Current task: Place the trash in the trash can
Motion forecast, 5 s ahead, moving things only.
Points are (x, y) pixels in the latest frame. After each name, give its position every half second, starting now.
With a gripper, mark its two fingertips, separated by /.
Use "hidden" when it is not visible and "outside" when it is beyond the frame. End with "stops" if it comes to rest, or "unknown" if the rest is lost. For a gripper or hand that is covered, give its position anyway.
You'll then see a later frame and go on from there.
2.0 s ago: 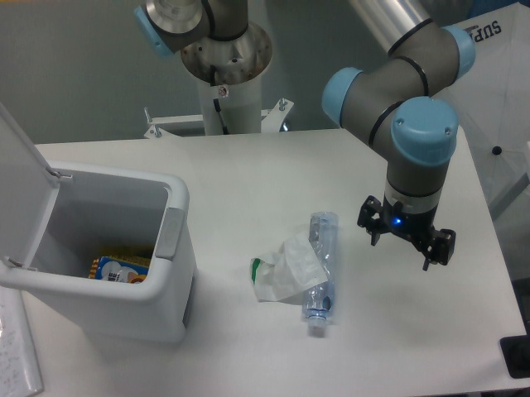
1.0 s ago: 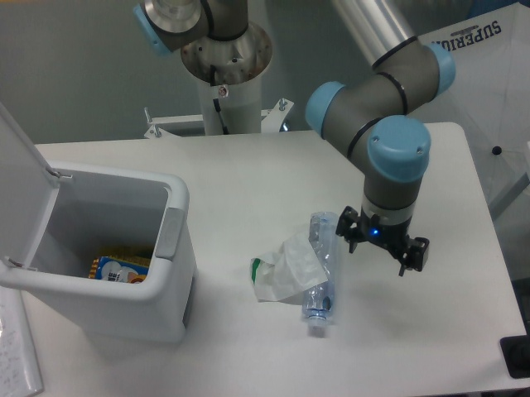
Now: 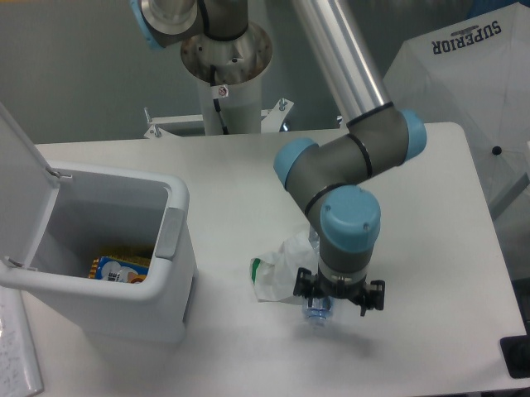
clear plastic bottle: (320, 270) hidden hidden (320, 270) (332, 270) (346, 278) (322, 274) (224, 249) (120, 221) (73, 212) (91, 229)
white plastic wrapper with green edge: (289, 270) (289, 270) (288, 270) (287, 270) (289, 272) (296, 274) stops
gripper: (363, 313)/(314, 305) (353, 333)/(305, 325) (327, 328)/(289, 320) (311, 318)/(304, 317) (318, 327)/(318, 327) (352, 332)/(352, 332) (317, 313)/(317, 313) (212, 263)/(212, 263) (65, 216)/(65, 216) (16, 200)/(15, 199) (48, 229)/(38, 216)

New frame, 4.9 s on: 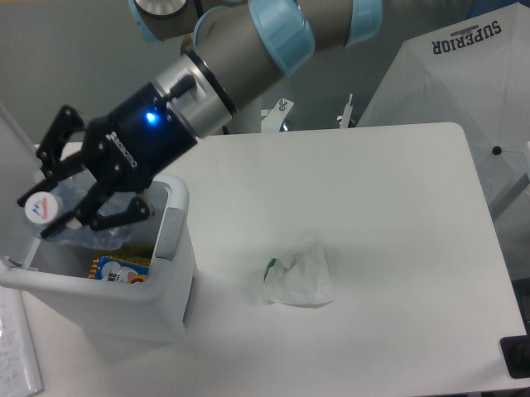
clear plastic bottle: (82, 220) (122, 259) (132, 265) (147, 248) (155, 245) stops
white plastic wrapper with green edge: (299, 276) (299, 276) (299, 276) (299, 276) (299, 276) (299, 276) (299, 276) (293, 275) (294, 282) (291, 288) (261, 277)
gripper: (37, 221)/(31, 213) (95, 261)/(55, 200) (204, 255)/(152, 201) (398, 251)/(337, 215) (398, 277)/(345, 254) (344, 275)/(300, 257) (313, 276)/(273, 256) (283, 266)/(261, 253) (281, 266)/(281, 266) (296, 287)/(296, 287) (292, 296)/(292, 296)

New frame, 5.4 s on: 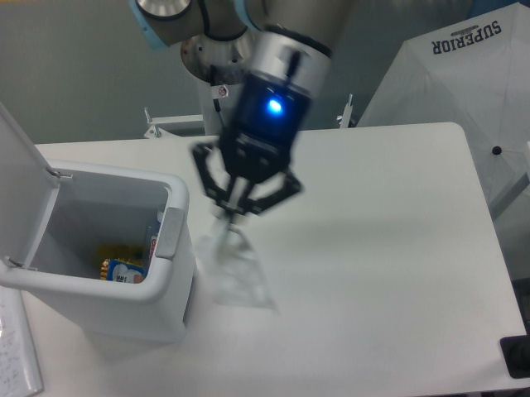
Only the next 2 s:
white plastic wrapper with green edge: (234, 268) (137, 246) (95, 238) (114, 242) (120, 241)
gripper: (224, 234)/(224, 234) (82, 208)/(82, 208) (76, 198)/(70, 195) (116, 216)/(61, 178) (153, 213)/(95, 177)

